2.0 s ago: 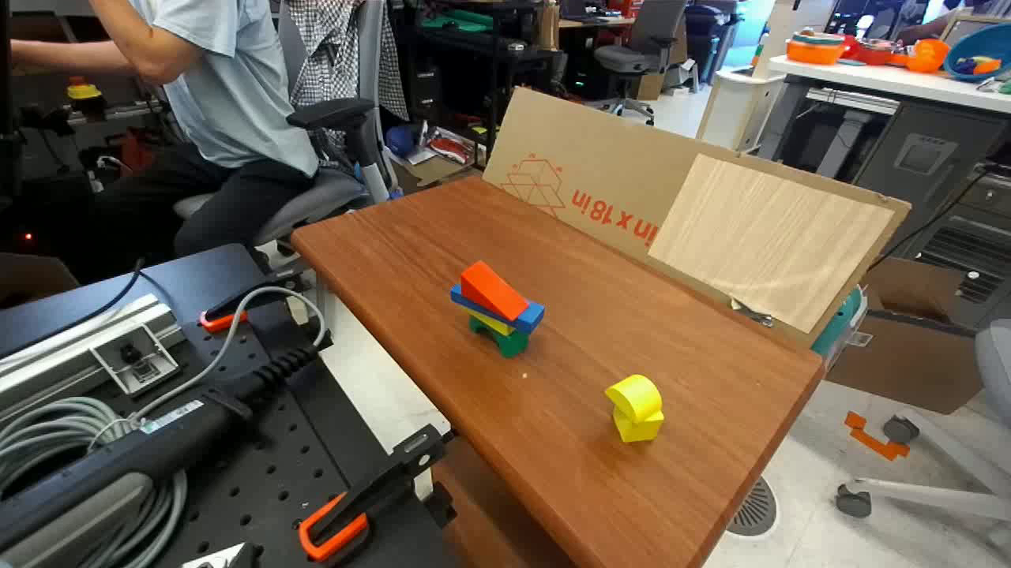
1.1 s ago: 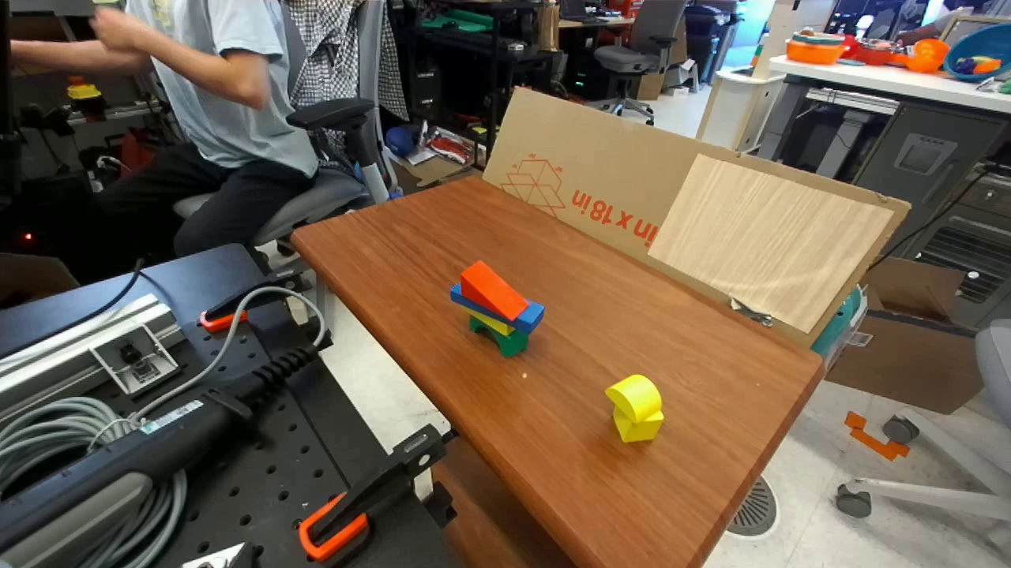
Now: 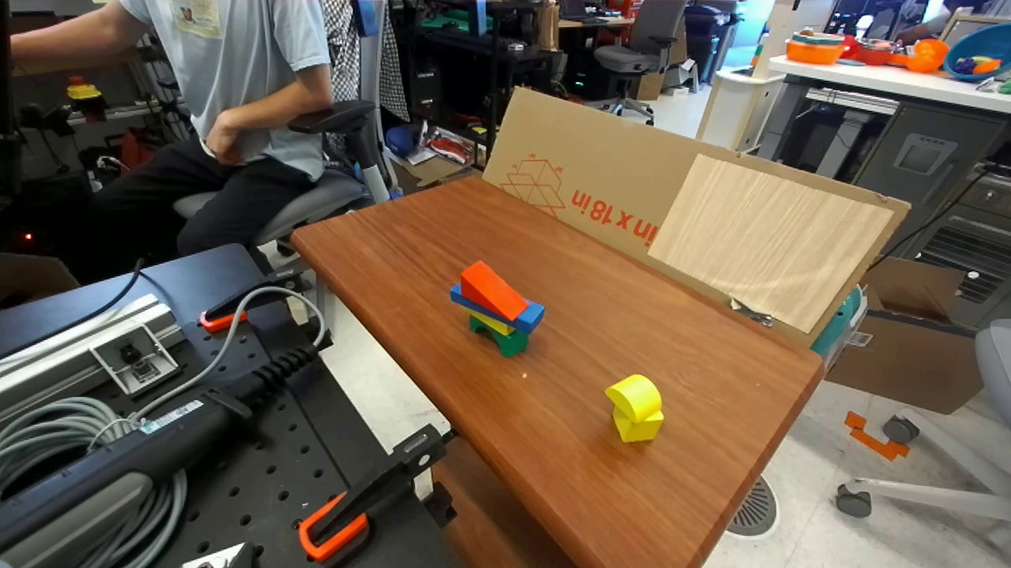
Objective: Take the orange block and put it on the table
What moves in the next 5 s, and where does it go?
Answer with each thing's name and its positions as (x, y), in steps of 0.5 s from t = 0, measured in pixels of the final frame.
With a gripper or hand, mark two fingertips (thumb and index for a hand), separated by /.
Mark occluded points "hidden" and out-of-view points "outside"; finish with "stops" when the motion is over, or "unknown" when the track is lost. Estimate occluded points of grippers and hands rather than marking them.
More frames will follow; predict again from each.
human hand: (221, 144)/(231, 161) (211, 142)/(220, 159) (209, 142)/(218, 159) (207, 140)/(215, 158) (203, 138)/(210, 155) outside outside outside outside outside outside
gripper: (476, 34)/(375, 35) (493, 177)/(396, 170) (527, 240)/(448, 247) (554, 260)/(487, 276) (552, 279)/(488, 296) (545, 280)/(483, 298) (523, 280)/(459, 297) (521, 273)/(449, 290) (513, 258)/(439, 278) (508, 265)/(433, 286) (515, 267)/(443, 294)

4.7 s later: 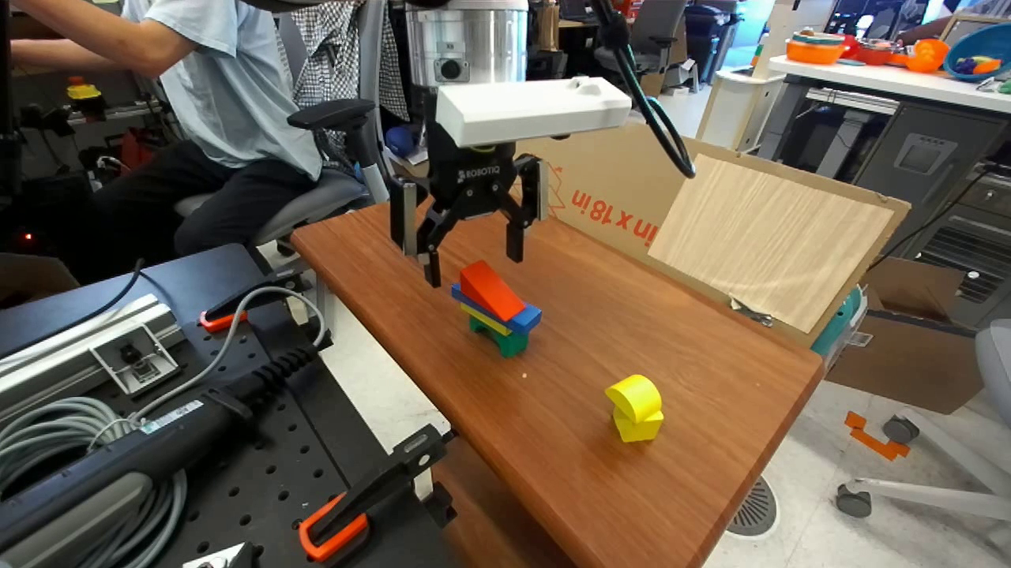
orange wedge block: (490, 290) (488, 293) (486, 296) (485, 298) (486, 299) (488, 284) (490, 257) (479, 239) (481, 222) stops
gripper: (512, 260)/(437, 283) (513, 279)/(442, 308) (507, 290)/(442, 324) (495, 300)/(461, 319) (492, 300)/(469, 313) (487, 278)/(462, 289) (499, 260)/(473, 267) (487, 245)/(462, 244) (493, 228)/(471, 224) (503, 243)/(466, 236) (519, 224)/(462, 214)

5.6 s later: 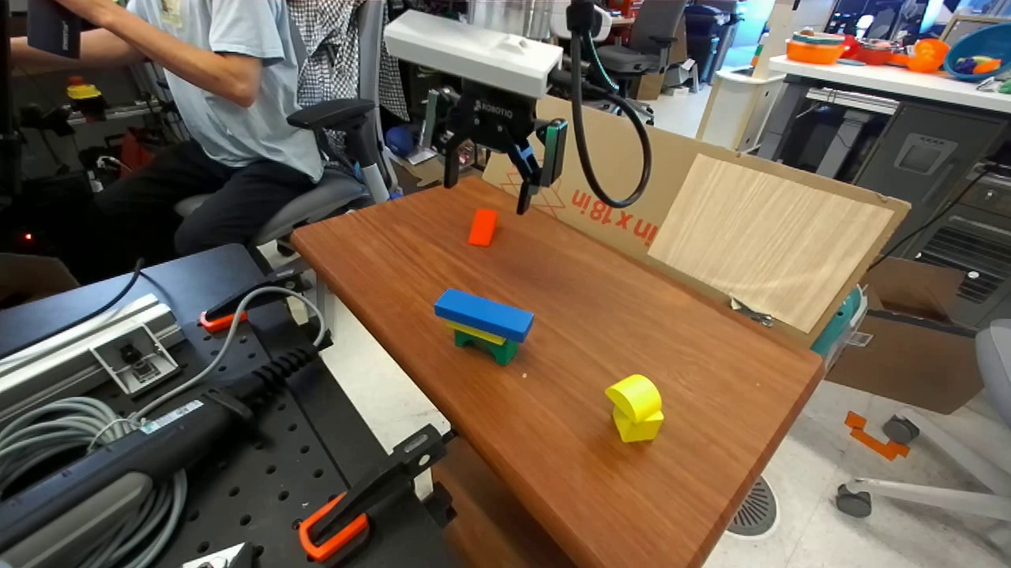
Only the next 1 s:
gripper: (520, 212)/(454, 189) (506, 224)/(435, 183) (533, 229)/(449, 184)

